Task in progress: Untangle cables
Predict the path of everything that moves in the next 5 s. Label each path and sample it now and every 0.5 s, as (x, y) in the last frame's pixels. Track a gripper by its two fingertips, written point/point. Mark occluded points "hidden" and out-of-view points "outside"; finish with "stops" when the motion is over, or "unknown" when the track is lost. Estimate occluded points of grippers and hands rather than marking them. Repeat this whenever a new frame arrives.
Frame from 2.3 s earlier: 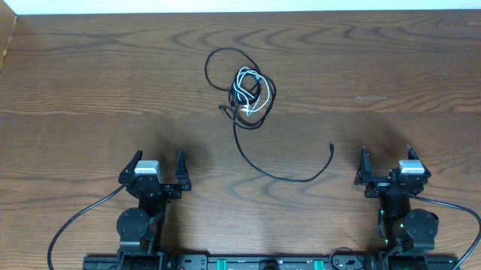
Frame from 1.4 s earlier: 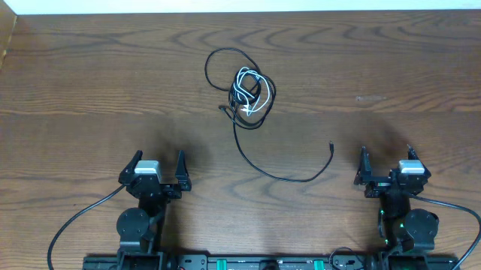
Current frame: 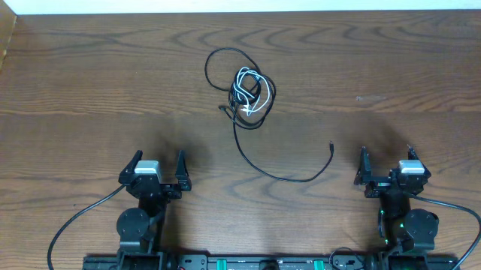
robot's left gripper: (143, 152)/(182, 152) (143, 152)/(182, 152) (147, 155)/(185, 156) (151, 153)/(187, 153) (154, 152)/(190, 153) (156, 151)/(191, 151) (157, 153)/(192, 154) (162, 155)/(195, 155) (164, 158)/(197, 158) (164, 155)/(197, 155) (164, 148)/(197, 148)

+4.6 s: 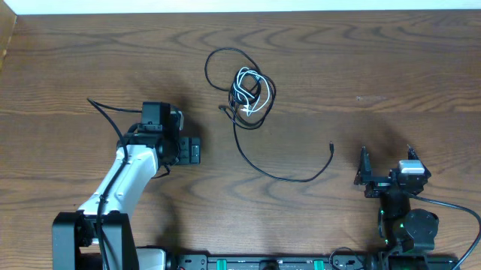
robot's left gripper: (164, 152)/(197, 152) (165, 142)/(197, 142) (165, 129)/(198, 129) (178, 132)/(209, 133) (186, 104)/(219, 109) (185, 99)/(218, 103) (188, 98)/(220, 102) (190, 100)/(221, 104) (190, 100)/(221, 104) (200, 100)/(231, 106) (210, 100)/(241, 110)

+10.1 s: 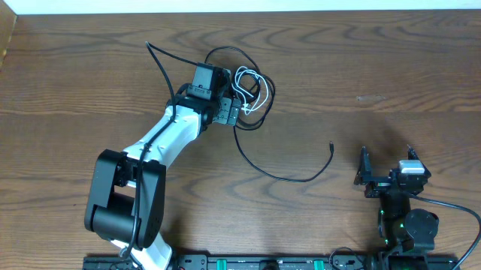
black cable: (254, 108) (254, 108) (254, 108) (254, 108) (254, 108) (254, 108) (260, 111) (272, 102) (283, 101) (298, 120) (306, 140)
white cable: (250, 89) (250, 89) (250, 89) (250, 89) (250, 89) (250, 89) (256, 92) (258, 67) (264, 75) (280, 96) (289, 116)
robot's left gripper: (202, 99)/(233, 108) (202, 99)/(233, 108) (209, 96)/(240, 106) (224, 59)/(255, 69) (227, 70)/(257, 76) (231, 79)/(251, 83) (244, 83)/(246, 84) (244, 60)/(247, 61) (248, 66)/(250, 68) (269, 83)/(270, 86) (281, 101)/(281, 105)
robot's right gripper: (363, 150)/(406, 150) (363, 150)/(406, 150) (363, 150)/(406, 150) (363, 150)/(406, 150) (363, 150)/(406, 150) (363, 150)/(406, 150) (363, 150)/(406, 150) (363, 150)/(406, 150) (363, 150)/(406, 150) (363, 150)/(406, 150) (359, 148)/(403, 140)

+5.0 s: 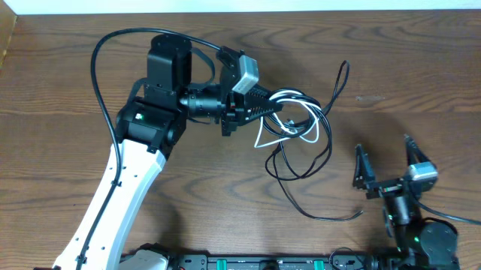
black cable: (306, 140) (310, 151) (308, 162) (309, 171) (309, 177) (311, 180) (310, 173) (303, 141) (294, 126) (277, 132) (268, 163)
white cable: (289, 116) (294, 129) (293, 142) (294, 154) (295, 161) (298, 166) (290, 156) (251, 116) (205, 107) (156, 111) (151, 123)
robot's left gripper: (281, 101)/(281, 105) (291, 115)/(291, 118) (288, 126)/(288, 129) (290, 138)/(289, 141) (295, 147)/(294, 150) (296, 149)/(295, 152) (296, 148)/(295, 152) (230, 96)/(231, 99) (179, 86)/(180, 87) (132, 103)/(134, 102) (136, 104)/(139, 104)
robot's right gripper: (359, 148)/(403, 140) (354, 132)/(397, 119) (338, 133)/(370, 121) (327, 131)/(352, 127) (311, 133)/(335, 127) (307, 128)/(330, 127) (328, 141)/(362, 144) (391, 157)/(432, 174) (427, 166)/(463, 196) (442, 173)/(474, 208) (419, 155)/(450, 184)

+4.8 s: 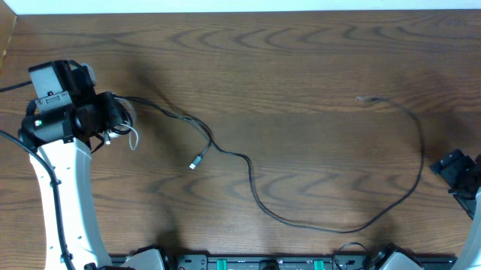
black cable: (259, 156) (282, 173) (301, 182) (306, 191) (305, 195) (303, 192) (307, 184) (312, 177) (313, 168) (311, 162) (307, 160)
white cable: (123, 124) (194, 121) (238, 143) (252, 163) (252, 171) (248, 165) (257, 152) (273, 140) (281, 127) (283, 119) (279, 117)
robot's left gripper: (109, 110)/(112, 110) (183, 111)/(185, 113) (233, 131)/(234, 134) (260, 153)/(260, 156) (260, 157)/(260, 160) (243, 149)/(243, 152) (266, 140)/(266, 143) (265, 129)/(267, 155) (246, 109)/(262, 138) (245, 95)/(270, 114) (245, 96)/(271, 112)
robot's right gripper: (442, 170)/(471, 206) (378, 139)/(402, 145) (319, 154)/(334, 131) (287, 158)/(295, 125) (277, 164)/(283, 132) (273, 150)/(288, 118) (270, 155)/(279, 124) (277, 135)/(277, 135) (291, 113)/(291, 113) (291, 112)/(291, 112) (289, 107)/(289, 106)

